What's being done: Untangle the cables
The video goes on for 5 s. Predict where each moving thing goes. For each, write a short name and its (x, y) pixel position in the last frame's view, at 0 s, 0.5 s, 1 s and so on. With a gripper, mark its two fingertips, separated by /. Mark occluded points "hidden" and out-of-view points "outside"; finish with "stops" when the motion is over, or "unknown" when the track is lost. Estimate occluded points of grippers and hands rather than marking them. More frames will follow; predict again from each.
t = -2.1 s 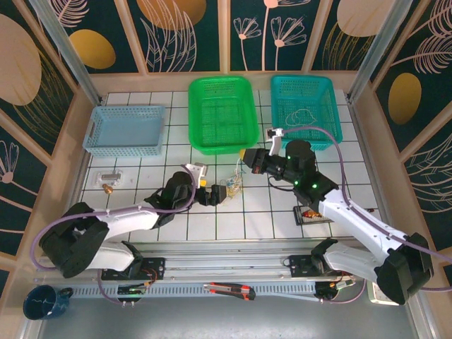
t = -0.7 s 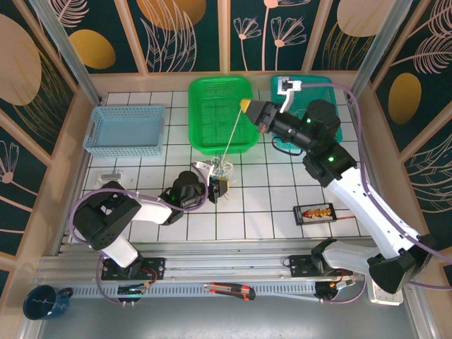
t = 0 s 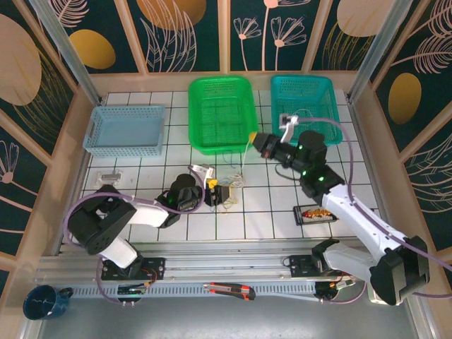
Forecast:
white cable: (238, 177) (240, 178) (242, 180) (244, 181) (247, 183) (252, 192) stops
blue cable: (220, 195) (223, 196) (226, 197) (227, 197) (228, 197) (231, 197) (232, 194) stops
blue cable: (230, 166) (234, 169) (237, 171) (238, 172) (240, 173) (246, 175) (248, 172) stops
yellow cable: (230, 196) (232, 196) (233, 196) (234, 196) (235, 197) (236, 203) stops
robot's left gripper: (217, 182)/(230, 187) (208, 174)/(226, 180) (209, 172)/(226, 174) (216, 181)/(229, 184) (220, 171)/(236, 177) (219, 177)/(235, 183) (212, 180)/(228, 183) (213, 188)/(225, 190) (218, 197)/(227, 199) (221, 197)/(228, 199) (224, 199)/(224, 199)
robot's right gripper: (251, 135)/(251, 135) (258, 158)/(259, 158) (267, 180)/(267, 180) (271, 184)/(271, 184) (262, 160)/(263, 160) (255, 152)/(255, 152) (264, 176)/(271, 177) (267, 174)/(279, 177) (254, 175)/(266, 177) (252, 175)/(264, 177) (248, 175)/(260, 177)

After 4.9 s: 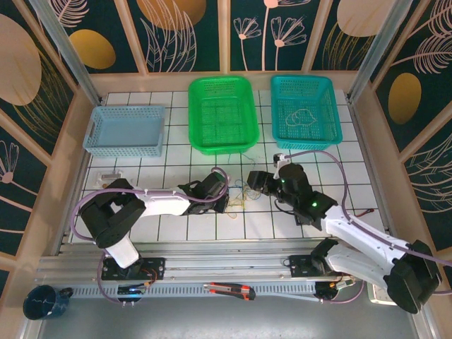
white cable: (252, 190) (246, 190) (235, 195) (231, 199) (226, 199) (224, 196) (230, 198) (233, 200) (233, 198) stops
blue cable: (232, 194) (230, 184) (229, 184) (230, 183) (230, 181) (227, 177) (229, 153) (212, 119) (183, 116) (145, 124) (146, 129)
blue cable: (248, 172) (247, 172) (244, 172) (238, 173) (236, 174) stops
yellow cable: (237, 201) (237, 201) (234, 201) (232, 202) (229, 205) (227, 203) (230, 201) stops
robot's left gripper: (223, 199)/(225, 200) (222, 188)/(222, 188) (227, 170)/(228, 170) (231, 160)/(231, 160) (234, 153)/(234, 153) (236, 151)/(236, 151) (236, 128)/(236, 128) (223, 88)/(223, 88) (182, 85)/(182, 85) (136, 90)/(136, 90) (119, 104)/(119, 104)
robot's right gripper: (249, 175)/(261, 177) (242, 180)/(253, 181) (239, 184)/(247, 185) (236, 179)/(247, 179) (232, 187)/(244, 183) (220, 169)/(232, 166) (230, 177)/(235, 176) (232, 185)/(240, 185) (225, 177)/(240, 176) (227, 174)/(243, 173) (234, 169)/(250, 169)

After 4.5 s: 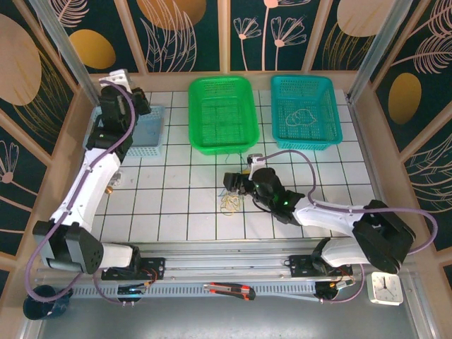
blue cable: (145, 124) (146, 129) (146, 135) stops
robot's left gripper: (135, 90)/(135, 90) (119, 105)/(119, 105) (110, 113)/(133, 104) (121, 109)/(144, 100) (172, 150)/(191, 145) (199, 178)/(216, 173) (199, 179)/(215, 174) (207, 192)/(220, 187) (214, 197)/(225, 191) (217, 198)/(227, 193) (222, 195)/(230, 191)
robot's right gripper: (227, 174)/(243, 173) (234, 169)/(250, 168) (240, 169)/(256, 169) (242, 172)/(258, 172) (246, 179)/(261, 179) (249, 181)/(262, 182) (240, 181)/(252, 182) (229, 189)/(241, 188) (236, 192)/(242, 192) (239, 194)/(244, 194) (239, 195)/(244, 195)

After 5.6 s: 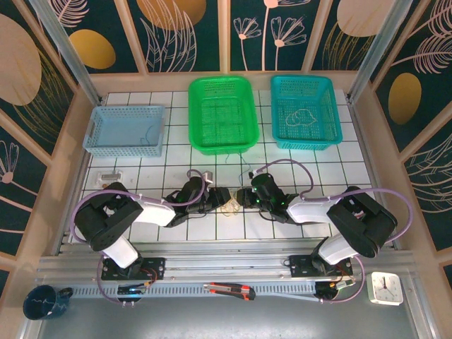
yellow cable: (231, 201) (231, 201) (231, 198) (230, 190) (231, 184) (236, 166) (234, 140) (231, 131) stops
robot's left gripper: (225, 198)/(231, 195) (230, 190)/(230, 190) (226, 184)/(226, 183) (229, 161)/(229, 161) (230, 159)/(230, 159) (233, 154)/(233, 154) (232, 112)/(233, 112) (225, 103)/(225, 103) (224, 120)/(224, 120) (227, 128)/(227, 128) (222, 122)/(222, 122)
robot's right gripper: (239, 195)/(244, 195) (239, 195)/(244, 195) (240, 194)/(244, 194) (240, 185)/(252, 185) (239, 168)/(252, 167) (226, 168)/(235, 166) (230, 184)/(237, 184) (226, 178)/(237, 177) (256, 139)/(270, 139) (256, 145)/(270, 142) (257, 157)/(270, 156)

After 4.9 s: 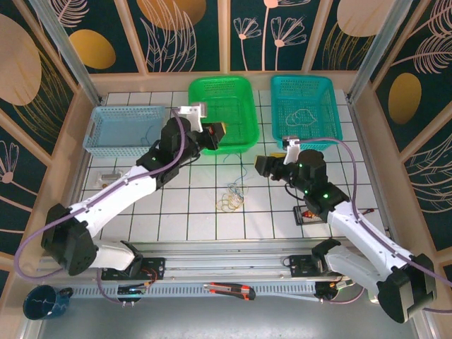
robot's left gripper: (222, 124)/(222, 124) (222, 103)/(222, 103) (217, 96)/(238, 95) (200, 109)/(222, 107) (193, 145)/(212, 142) (191, 159)/(208, 155) (207, 184)/(222, 181) (209, 195)/(223, 192) (205, 195)/(219, 192) stops
robot's right gripper: (256, 157)/(269, 156) (259, 156)/(272, 157) (259, 160)/(272, 161) (259, 166)/(271, 168) (248, 181)/(260, 182) (260, 151)/(272, 153) (254, 155)/(264, 157) (234, 184)/(242, 184) (234, 190)/(240, 190) (239, 191)/(239, 191) (239, 182)/(239, 182)

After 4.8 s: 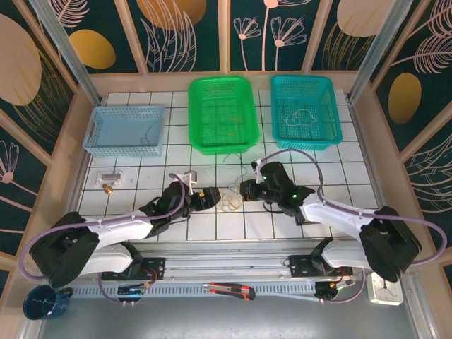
white cable: (232, 196) (230, 190) (230, 194) (230, 194) (230, 195) (229, 193) (228, 188) (227, 184) (227, 183) (229, 178) (234, 183)
robot's left gripper: (205, 195)/(219, 192) (207, 189)/(221, 185) (218, 180)/(225, 176) (221, 182)/(228, 178) (224, 181)/(228, 179) (227, 166)/(227, 166) (226, 161)/(226, 161) (226, 162)/(226, 162) (227, 163)/(227, 163) (221, 169)/(221, 169) (206, 180)/(220, 177)
robot's right gripper: (240, 187)/(240, 187) (238, 179)/(238, 179) (236, 178)/(236, 178) (235, 178)/(235, 178) (235, 178)/(235, 178) (242, 191)/(242, 191) (242, 183)/(246, 183) (240, 178)/(248, 176) (234, 176)/(242, 174) (236, 172)/(237, 172) (240, 168)/(240, 168)

